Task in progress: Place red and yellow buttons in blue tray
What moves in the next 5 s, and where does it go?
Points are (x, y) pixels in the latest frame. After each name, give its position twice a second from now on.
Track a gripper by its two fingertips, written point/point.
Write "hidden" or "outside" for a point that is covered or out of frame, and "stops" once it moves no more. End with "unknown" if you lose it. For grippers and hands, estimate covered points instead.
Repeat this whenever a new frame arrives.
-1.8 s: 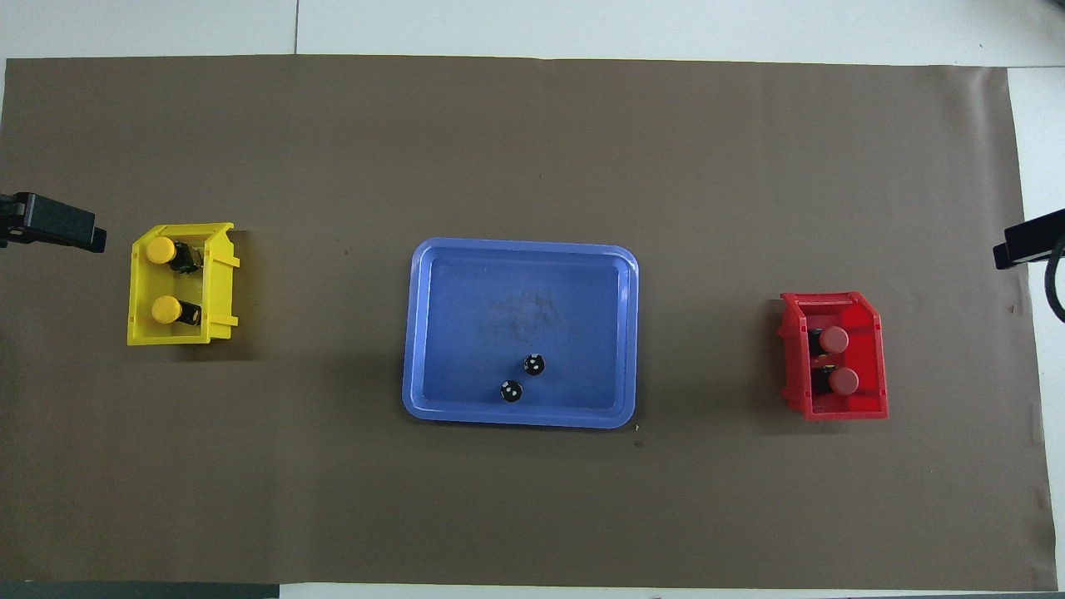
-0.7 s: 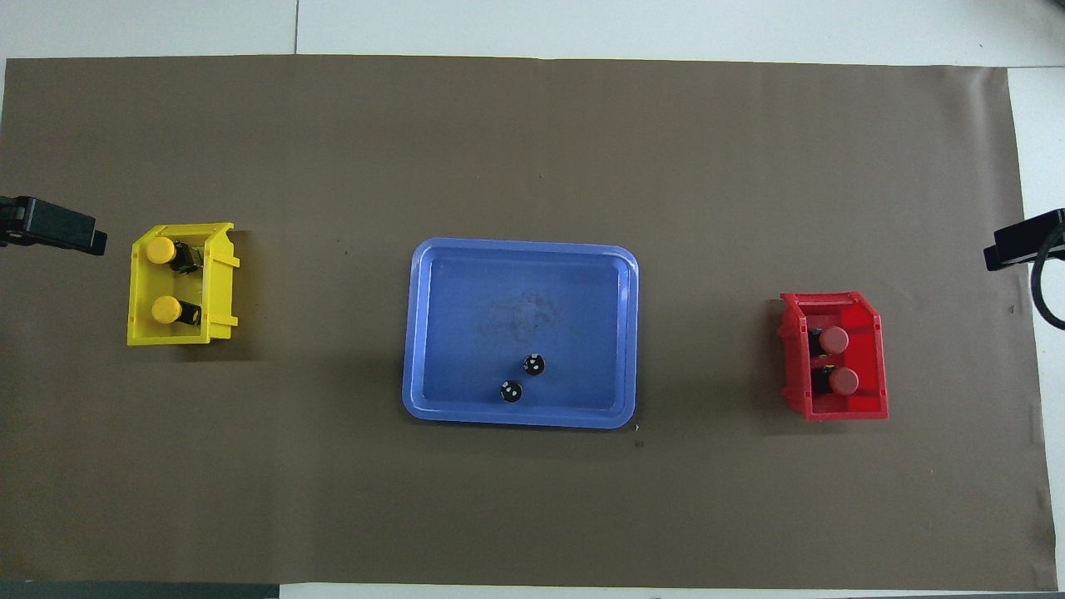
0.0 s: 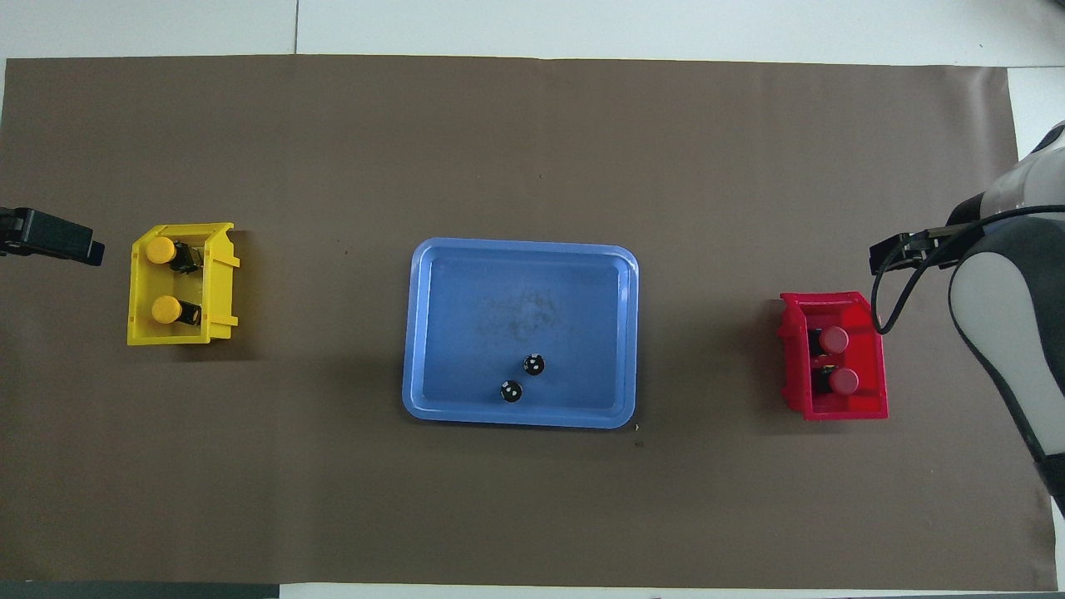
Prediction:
red push button: (829, 339) (829, 339) (829, 339) (829, 339) (829, 339) (829, 339) (829, 339) (830, 339) (851, 321) (717, 279) hidden
robot's left gripper: (91, 253)/(2, 244) (92, 265)/(4, 257) (87, 270)/outside (87, 270)/outside (87, 271)/outside (88, 271)/(0, 265) (88, 271)/(0, 265) (88, 271)/(0, 265) (99, 258)/(13, 252) (177, 241)/(113, 236) (186, 232)/(136, 232)
robot's right gripper: (939, 259)/(876, 265) (877, 297)/(827, 300) (854, 313)/(808, 317) (854, 321)/(810, 324) (857, 323)/(812, 326) (859, 327)/(817, 330) (856, 333)/(816, 336) (847, 337)/(819, 339) (874, 322)/(846, 325) (788, 255)/(755, 257) (581, 292)/(551, 291)

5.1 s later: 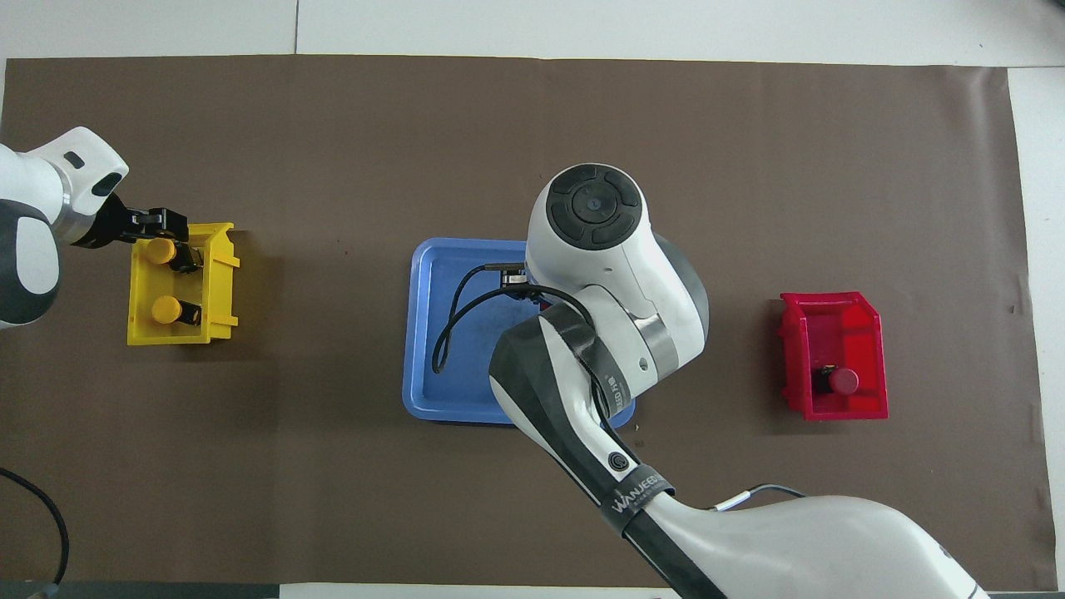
yellow push button: (171, 255) (171, 255) (171, 255) (173, 255) (168, 255) (271, 229) (411, 256) (481, 298) (494, 302) stops
robot's left gripper: (179, 231)/(130, 233) (182, 236)/(133, 240) (185, 243)/(136, 247) (179, 245)/(148, 249) (172, 246)/(145, 249) (236, 210)/(205, 213) (437, 248)/(408, 251) (493, 288)/(466, 288) (501, 291)/(474, 291) (512, 295)/(485, 296) (511, 293)/(483, 295)
robot's right gripper: (568, 298)/(540, 297) (560, 307)/(533, 306) (564, 307)/(536, 307) (626, 262)/(578, 262) (809, 293)/(757, 297) (901, 353)/(853, 359) (886, 360)/(843, 367) (868, 364)/(829, 370) (861, 371)/(822, 377) (858, 375)/(822, 382) (857, 376)/(831, 380)

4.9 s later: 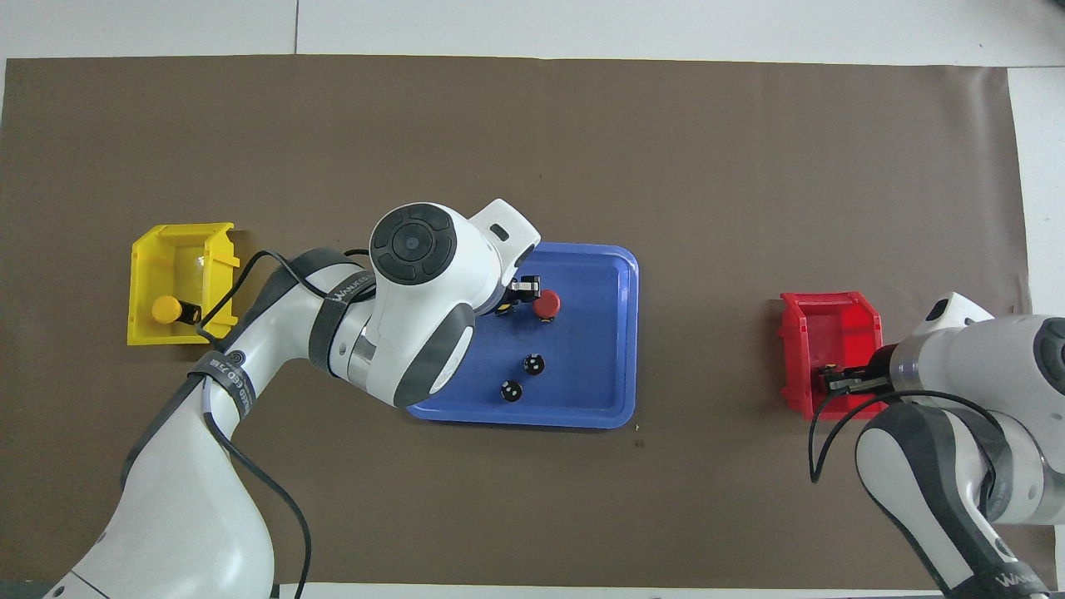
red push button: (837, 381) (863, 341) (713, 303) (608, 280) (607, 293) stops
robot's left gripper: (511, 294)/(485, 295) (496, 275)/(448, 279) (389, 235)/(316, 247) (195, 229)/(111, 232) (99, 224)/(18, 226) (160, 247)/(94, 252) (177, 264)/(129, 269) (189, 277)/(144, 283) (194, 288)/(153, 294) (187, 292)/(147, 299) (183, 299)/(144, 306)
robot's right gripper: (853, 377)/(827, 382) (897, 329)/(867, 335) (729, 273)/(697, 275) (621, 271)/(593, 272) (621, 288)/(594, 289) (621, 296)/(594, 298) (637, 292)/(582, 296) (762, 221)/(688, 216) (930, 211)/(840, 205) outside/(981, 245) outside/(997, 281)

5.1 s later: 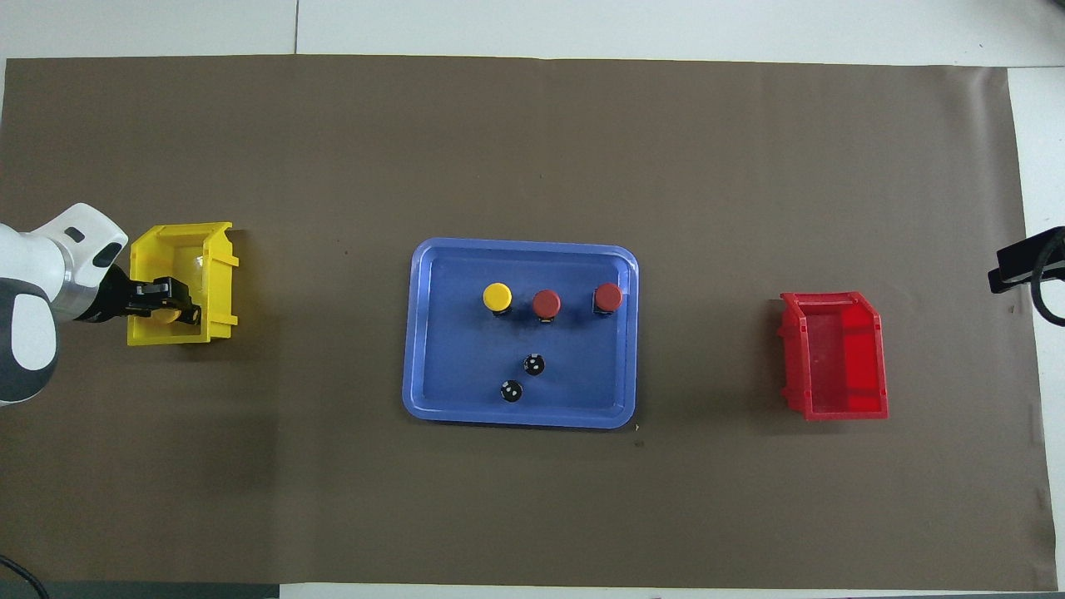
yellow push button: (175, 311) (178, 308) (265, 285) (389, 286) (445, 299) stops
robot's left gripper: (183, 301)/(145, 307) (176, 301)/(149, 305) (223, 265)/(188, 264) (410, 276)/(381, 282) (462, 288)/(435, 294) (459, 290)/(433, 296) (456, 288)/(430, 294) (465, 286)/(418, 297) (404, 276)/(338, 282) (263, 246)/(188, 253) (149, 255)/(62, 260)

